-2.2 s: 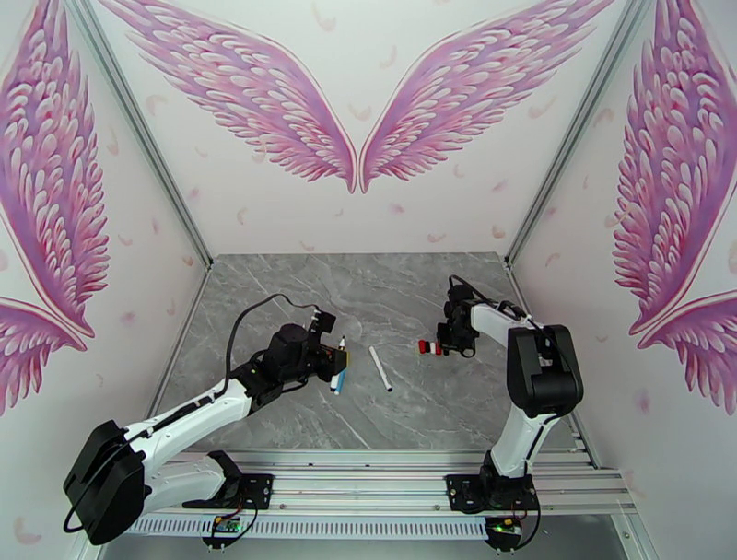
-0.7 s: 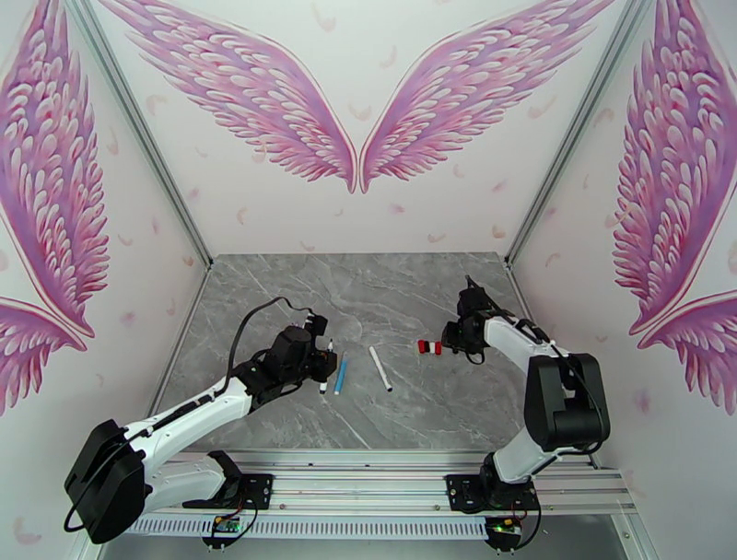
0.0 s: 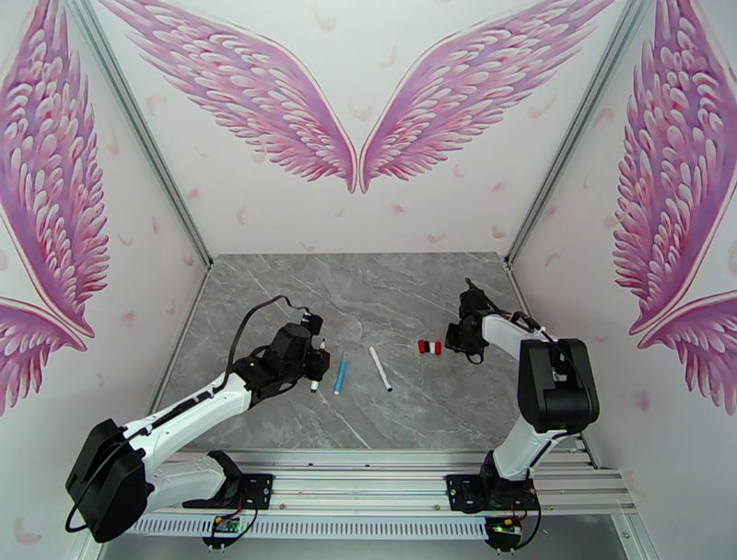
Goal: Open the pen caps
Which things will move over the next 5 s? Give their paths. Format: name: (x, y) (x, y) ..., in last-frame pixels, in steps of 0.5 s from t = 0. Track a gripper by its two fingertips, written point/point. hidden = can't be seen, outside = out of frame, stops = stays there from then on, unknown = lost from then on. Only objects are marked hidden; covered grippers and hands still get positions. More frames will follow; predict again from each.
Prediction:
white marker with black end: (319, 366) (319, 366) (319, 366) (319, 366) (318, 363) (315, 354) (316, 348) (315, 346) stops
left gripper: (327, 361)/(326, 366) (327, 361)/(326, 366) (327, 361)/(326, 367) (327, 362)/(326, 367) (326, 359)/(324, 363) (324, 355)/(317, 355) (324, 351)/(316, 349) (326, 350)/(313, 347) stops
right gripper: (449, 343)/(456, 342) (448, 345)/(455, 343) (445, 346)/(451, 344) (442, 346)/(447, 343) (436, 343)/(441, 336) (405, 351)/(407, 342) (387, 361)/(388, 351) (379, 366)/(380, 357) (376, 369)/(377, 360) stops

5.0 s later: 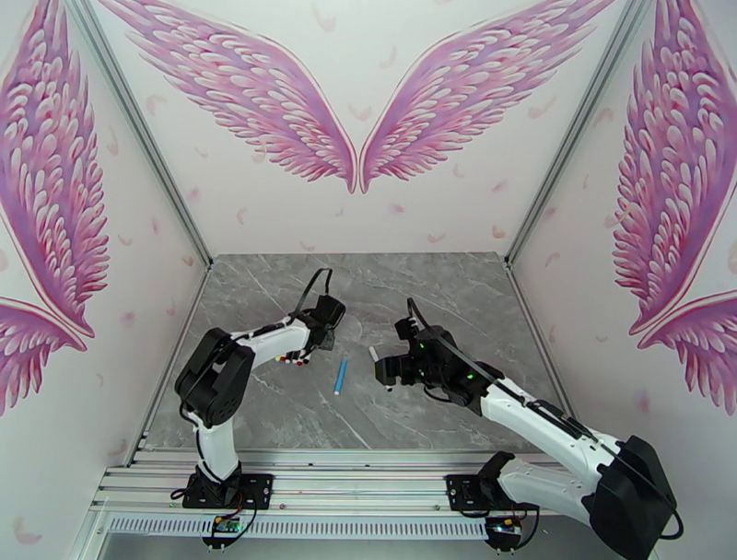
white marker: (380, 369) (380, 369) (380, 369) (380, 369) (380, 369) (381, 368) (384, 368) (384, 368) (382, 363) (375, 351) (370, 343)
left gripper: (328, 346)/(313, 342) (342, 353)/(335, 347) (343, 364)/(341, 356) (335, 371)/(334, 361) (333, 373)/(332, 362) (333, 373)/(332, 363) (334, 372)/(333, 362) (333, 371)/(332, 360) (339, 366)/(336, 355) (350, 364)/(348, 354) (363, 360)/(361, 350)
right gripper: (374, 373)/(375, 364) (374, 373)/(378, 364) (367, 363)/(374, 356) (363, 359)/(374, 353) (365, 357)/(377, 352) (369, 356)/(380, 352) (373, 357)/(381, 354) (374, 356)/(382, 353) (371, 348)/(378, 345) (365, 333)/(370, 330) (362, 325)/(364, 321)

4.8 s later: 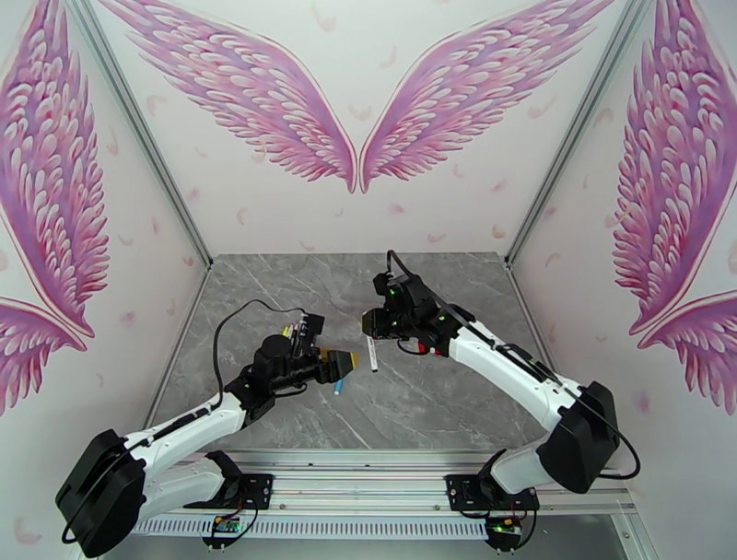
white marker: (371, 343) (369, 342) (369, 342) (369, 344) (370, 347) (371, 355) (371, 360) (372, 361) (371, 361) (369, 359) (365, 354)
white pen cap: hidden (366, 318) (367, 318) (368, 320) (370, 324) (374, 331) stops
left gripper: (357, 365)/(355, 355) (371, 352)/(370, 344) (374, 350)/(373, 342) (375, 350)/(374, 343) (376, 351)/(375, 346) (378, 359)/(377, 355) (379, 364)/(378, 360) (380, 365)/(379, 361) (379, 365)/(378, 361) (377, 364)/(376, 359) (374, 359)/(373, 353)

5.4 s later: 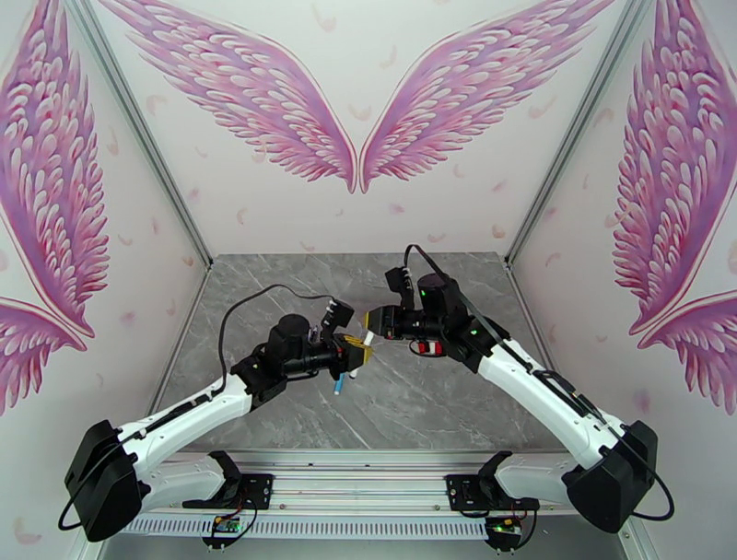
white marker: (363, 350) (364, 348) (367, 377) (343, 346) (335, 334) (335, 335) (335, 339) (335, 345) stops
white pen cap: (373, 327) (374, 325) hidden hidden hidden hidden hidden hidden (424, 377) stops
left gripper: (372, 355)/(371, 349) (372, 351)/(372, 347) (377, 379)/(375, 374) (350, 349)/(349, 345) (343, 336)/(342, 332) (343, 337)/(342, 333) (343, 341)/(342, 337) (343, 348)/(342, 343) stops
right gripper: (364, 323)/(364, 317) (365, 320)/(365, 315) (388, 286)/(389, 281) (401, 330)/(402, 325) (416, 353)/(418, 349) (418, 357)/(421, 353) (418, 363)/(423, 360) (417, 370)/(423, 367) (416, 374)/(423, 371) (414, 374)/(425, 371) (410, 373)/(421, 367)

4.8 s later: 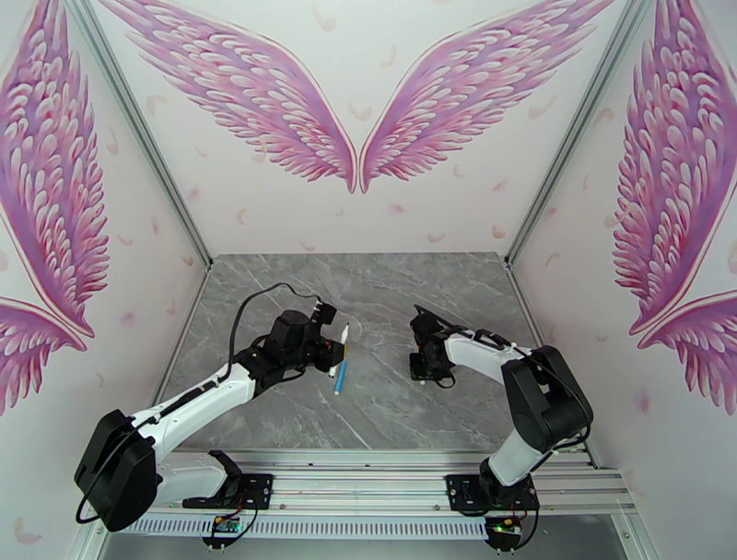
white marker: (340, 350) (332, 348) (325, 345) (319, 343) (319, 342) (320, 342) (320, 341) (319, 342) hidden hidden hidden
left gripper: (348, 353)/(347, 348) (340, 351)/(337, 347) (332, 349)/(327, 346) (326, 348)/(320, 346) (328, 347)/(319, 345) (329, 347)/(318, 344) (331, 347)/(317, 343) (331, 346)/(316, 343) (335, 351)/(322, 347) (345, 366)/(333, 362) (350, 376)/(337, 372)
right gripper: (412, 374)/(425, 370) (407, 370)/(415, 363) (401, 365)/(406, 356) (397, 362)/(398, 352) (397, 363)/(398, 353) (396, 365)/(398, 354) (396, 365)/(397, 355) (397, 365)/(398, 356) (399, 369)/(399, 360) (401, 375)/(401, 365) (402, 377)/(402, 366)

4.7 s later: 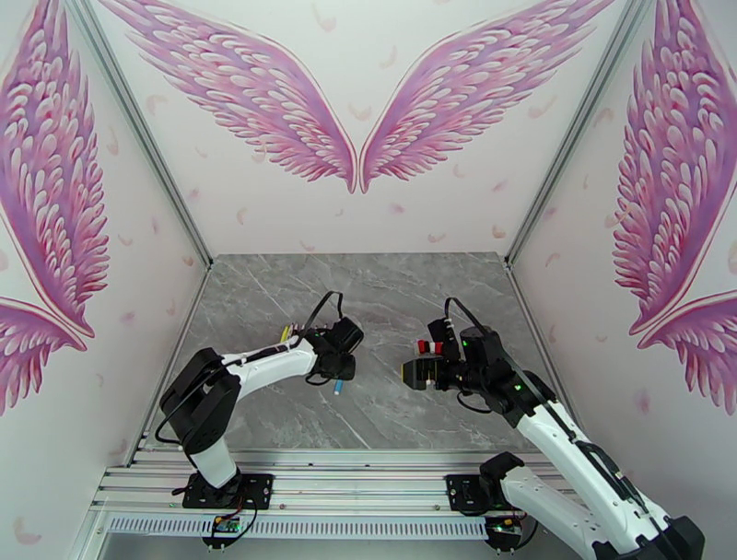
blue highlighter pen: (341, 373) (341, 373) (343, 373) (343, 373) (350, 362) (361, 358) (369, 358) stops
left gripper: (350, 373)/(337, 370) (350, 377)/(337, 374) (349, 377)/(340, 374) (348, 377)/(340, 374) (355, 368)/(348, 366) (364, 364)/(359, 362) (372, 367)/(368, 364) (375, 368)/(372, 365) (377, 369)/(374, 365) stops
right gripper: (402, 377)/(402, 366) (402, 377)/(402, 366) (402, 377)/(402, 366) (402, 377)/(402, 366) (399, 369)/(400, 359) (396, 357)/(399, 346) (382, 346)/(384, 336) (378, 343)/(380, 335) (376, 342)/(378, 335) stops

